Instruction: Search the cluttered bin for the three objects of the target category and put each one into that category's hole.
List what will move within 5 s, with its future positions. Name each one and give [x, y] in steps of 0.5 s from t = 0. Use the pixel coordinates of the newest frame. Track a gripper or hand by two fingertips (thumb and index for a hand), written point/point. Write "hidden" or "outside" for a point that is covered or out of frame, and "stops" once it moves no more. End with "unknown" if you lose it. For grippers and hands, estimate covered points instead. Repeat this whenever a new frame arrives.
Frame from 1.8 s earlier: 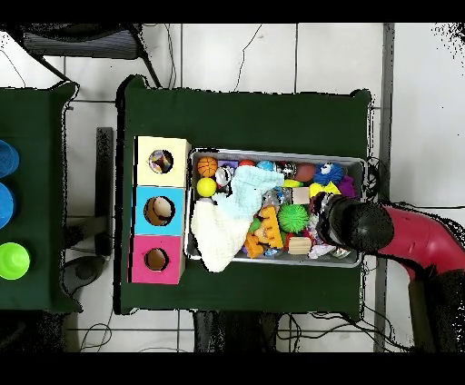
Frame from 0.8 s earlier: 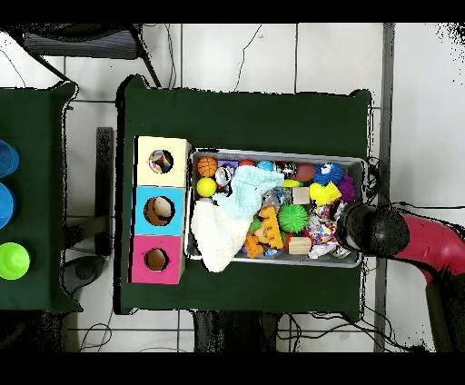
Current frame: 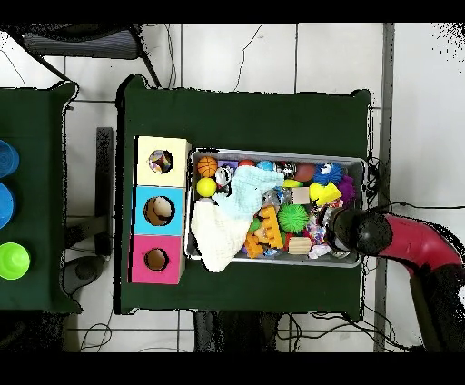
crumpled patterned paper: [335, 211] [335, 211] [335, 211] [336, 209] [341, 203] [346, 202] [348, 200] [347, 200] [338, 201] [338, 202] [346, 200]
gripper: [322, 215]/[335, 219] [319, 214]/[331, 218] [326, 213]/[330, 213] [328, 213]/[330, 213] [334, 212]/[334, 212] [340, 205]/[340, 205] [346, 199]/[346, 199] [338, 197]/[351, 203] [328, 198]/[342, 202] [330, 200]/[344, 204] [343, 194]/[358, 198]

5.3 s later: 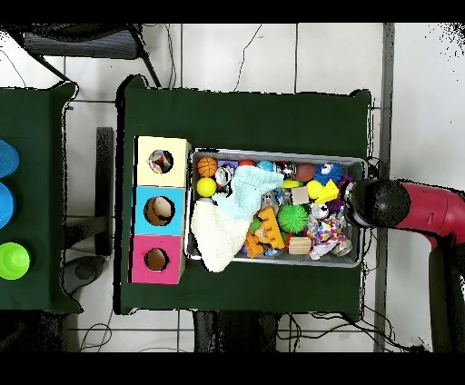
crumpled patterned paper: [352, 198] [351, 200] [349, 205] [347, 209] [347, 209] [350, 208] [355, 205] [351, 197] [305, 180] [229, 174] [177, 167]
gripper: [348, 191]/[363, 195] [348, 195]/[362, 200] [346, 204]/[360, 208] [341, 207]/[355, 211] [348, 209]/[350, 210] [351, 209]/[353, 209] [356, 207]/[358, 207] [358, 192]/[359, 193] [322, 170]/[323, 170] [254, 162]/[256, 162] [207, 155]/[208, 156]

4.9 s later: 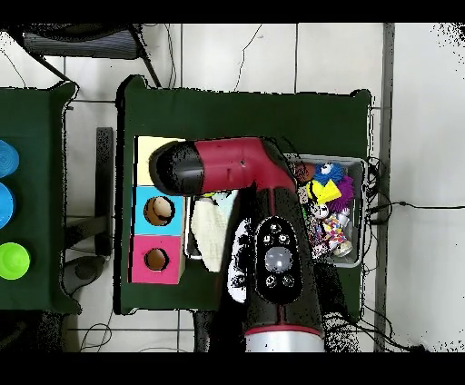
crumpled patterned paper: [183, 169] [152, 158] [151, 157] [149, 160] [141, 161] [139, 162] [138, 162] [138, 162] [139, 162] [141, 162] [144, 162]
human hand: outside outside outside outside outside outside [1, 49]/[7, 54] [3, 51]/[10, 56] [5, 52]/[12, 57] [6, 51]/[15, 54] [7, 49]/[18, 50]
gripper: [215, 157]/[216, 157] [187, 148]/[188, 148] [187, 149]/[188, 149] [185, 155]/[186, 156] [176, 156]/[177, 157] [165, 158]/[167, 159] [163, 161]/[164, 161] [156, 157]/[169, 166] [154, 156]/[166, 165] [153, 153]/[165, 162] [158, 153]/[170, 162]

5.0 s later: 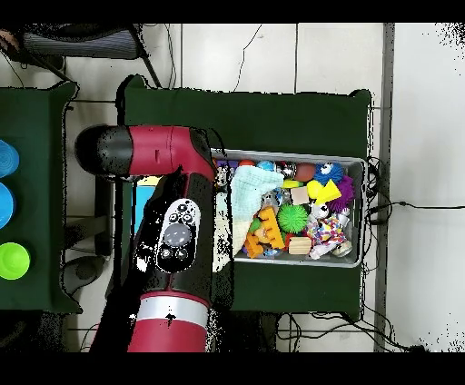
crumpled patterned paper: [144, 162] [148, 163] [153, 161] [155, 161] [155, 160] [150, 160] [146, 160] [147, 161] [150, 161] [153, 161] [157, 161]
gripper: [158, 153]/[170, 162] [165, 160]/[177, 170] [170, 156]/[182, 166] [175, 154]/[182, 160] [178, 154]/[178, 154] [173, 155]/[173, 155] [165, 151]/[165, 151] [165, 150]/[165, 150] [169, 155]/[169, 155] [171, 159]/[171, 159] [168, 161]/[168, 161]

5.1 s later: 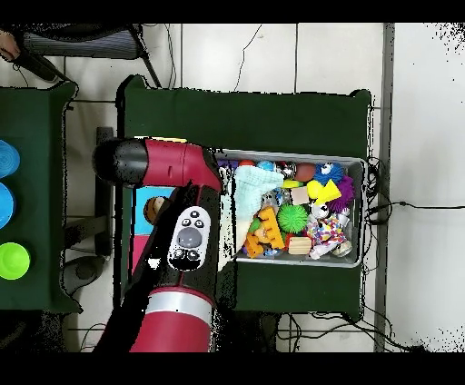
human hand: [7, 57]/[16, 58] [7, 56]/[16, 57] outside outside outside outside outside outside [1, 134]/[1, 122] [0, 189]/[7, 185] outside
gripper: [167, 162]/[167, 162] [167, 169]/[167, 169] [167, 167]/[167, 167] [170, 168]/[170, 168] [180, 160]/[180, 160] [213, 157]/[213, 157] [273, 171]/[273, 171] [317, 202]/[317, 202] [331, 226]/[331, 226] [325, 232]/[334, 243] [323, 240]/[334, 250]

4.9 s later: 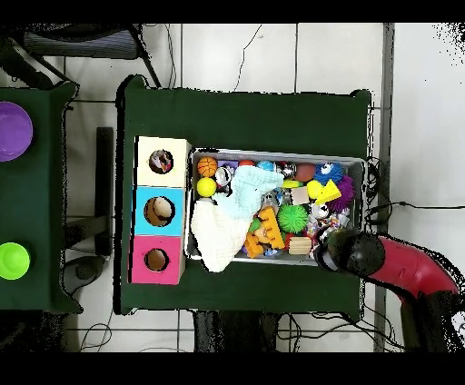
crumpled polka-dot paper: [327, 235] [327, 235] [327, 235] [326, 237] [327, 235] [328, 231] [323, 217] [304, 192] [246, 174] [192, 170] [161, 165]
translucent blue cup: hidden hidden hidden hidden [1, 187] [7, 190] [9, 192] [9, 192] [9, 192] [7, 179] [1, 138]
blue bowl: hidden hidden [0, 246] [0, 262] stops
green cup: [12, 261] [5, 251] hidden hidden hidden hidden hidden hidden hidden hidden hidden
purple bowl: [5, 131] [5, 131] [5, 131] [5, 131] [5, 131] [5, 130] [5, 129] hidden [2, 170] [6, 220] [8, 186]
human hand: outside outside outside outside [0, 170]/[5, 163] [0, 124]/[7, 120] [0, 101]/[8, 99] outside outside outside outside
gripper: [323, 237]/[333, 247] [325, 247]/[335, 256] [327, 248]/[337, 257] [333, 253]/[333, 253] [332, 249]/[332, 249] [333, 252]/[333, 252] [328, 237]/[328, 237] [312, 213]/[312, 213] [257, 197]/[257, 197] [193, 194]/[193, 194] [158, 189]/[158, 189]

